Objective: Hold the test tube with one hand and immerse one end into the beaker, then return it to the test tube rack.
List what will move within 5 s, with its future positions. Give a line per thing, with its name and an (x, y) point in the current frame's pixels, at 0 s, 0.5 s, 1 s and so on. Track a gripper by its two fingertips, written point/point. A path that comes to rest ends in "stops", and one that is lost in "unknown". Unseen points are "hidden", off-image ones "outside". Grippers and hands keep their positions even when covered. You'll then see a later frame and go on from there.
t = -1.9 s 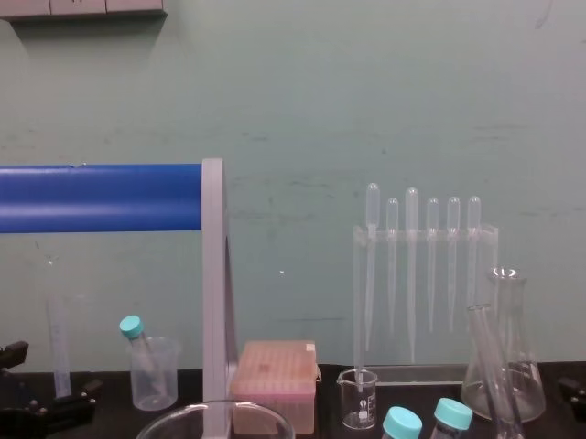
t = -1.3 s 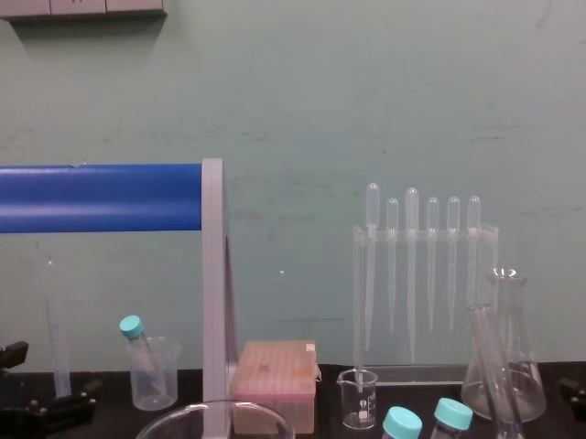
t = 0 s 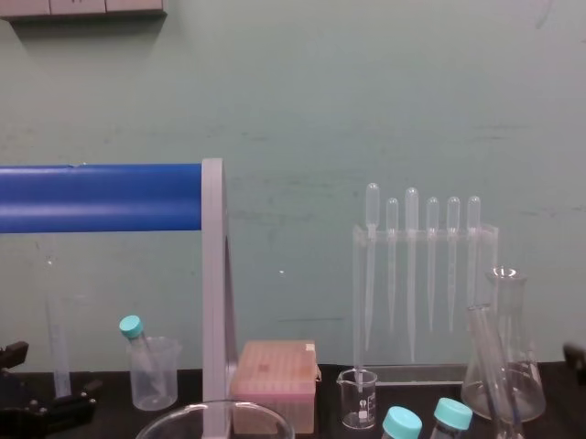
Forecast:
clear glass test tube: (504, 413) (504, 413) (504, 413) (504, 413) (504, 413) (504, 413) (504, 413) (504, 413) (507, 413) (510, 401) (514, 372)
right black gripper: (583, 375)/(569, 353) (540, 187)/(563, 190) (505, 246)/(535, 237) (470, 305)/(507, 285) (450, 349)/(495, 321) (448, 357)/(499, 328) (448, 361)/(501, 334) (454, 356)/(494, 336) (461, 351)/(480, 338) (467, 334)/(480, 324) (472, 294)/(486, 286)

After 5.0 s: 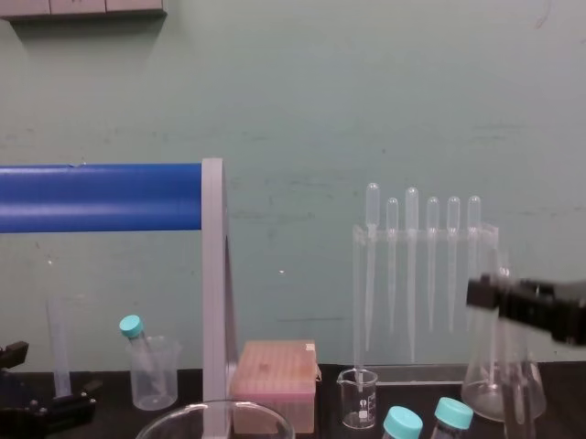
clear glass test tube: (514, 372) (492, 259) (448, 252) (448, 252) (449, 252) (450, 252) (404, 257) (328, 263) (252, 270) (216, 313) (206, 350)
right black gripper: (472, 294)/(486, 286) (463, 173)/(478, 169) (419, 168)/(436, 163) (420, 169)/(437, 163) (420, 169)/(437, 164) (420, 169)/(437, 164) (373, 168)/(388, 162) (294, 167)/(306, 160) (215, 166)/(224, 158) (168, 219)/(177, 207) (153, 263)/(162, 250)

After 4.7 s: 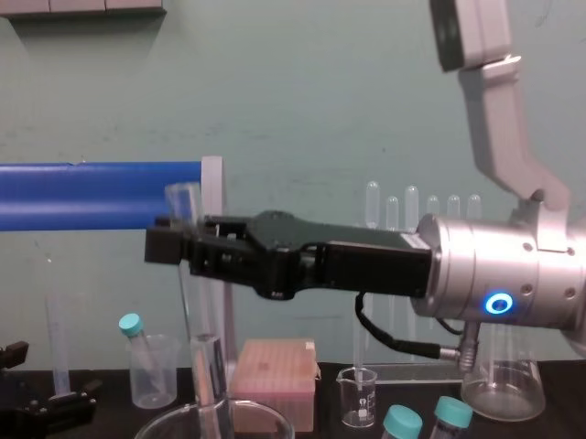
clear glass test tube: (205, 334) (206, 360) (208, 386) (208, 394) stops
right black gripper: (153, 245)/(162, 232) (153, 275)/(162, 262) (154, 306)/(163, 291) (155, 314)/(163, 299) stops

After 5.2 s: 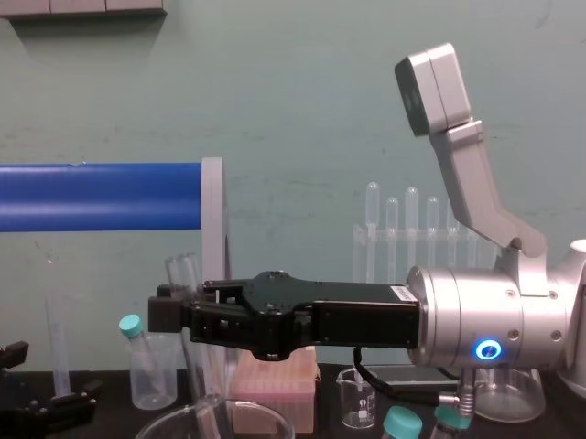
clear glass test tube: (209, 394) (209, 394) (209, 394) (209, 394) (209, 394) (209, 394) (209, 394) (209, 394) (209, 394) (236, 350) (304, 238)
right black gripper: (156, 315)/(164, 300) (156, 315)/(164, 300) (156, 315)/(164, 300) (156, 315)/(164, 300) (156, 315)/(164, 300) (156, 315)/(164, 300) (156, 315)/(164, 300) (156, 315)/(164, 300) (156, 315)/(164, 300) (188, 266)/(197, 255) (267, 146)/(279, 143)

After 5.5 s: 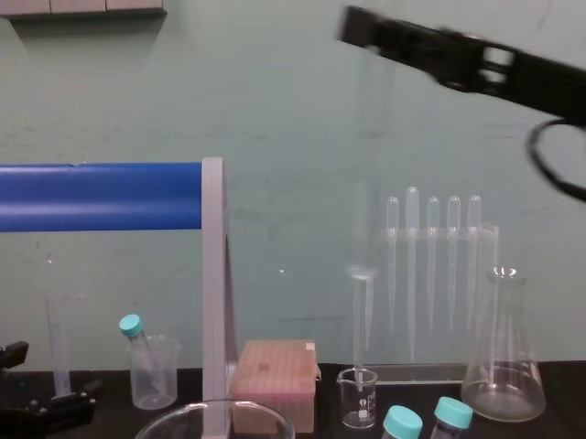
clear glass test tube: (373, 126) (472, 218) (548, 298) (530, 332) (512, 367) (508, 393) (505, 407) (505, 408) (502, 412) stops
right black gripper: (347, 25)/(362, 30) (438, 120)/(451, 119) (507, 204)/(519, 198) (489, 246)/(500, 239) (471, 289)/(481, 280) (467, 323)/(476, 314) (463, 342)/(472, 333) (463, 343)/(471, 333) (457, 347)/(482, 330) (452, 350)/(490, 327) (446, 288)/(479, 266)

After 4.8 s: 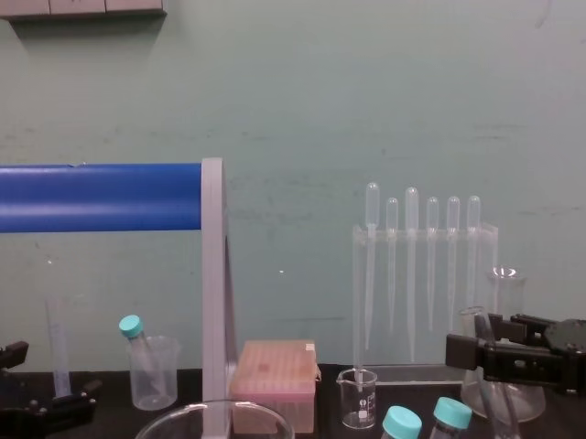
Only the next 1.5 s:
right black gripper: (452, 350)/(490, 327) (461, 217)/(491, 203) (544, 225)/(579, 225) (530, 380)/(581, 362)

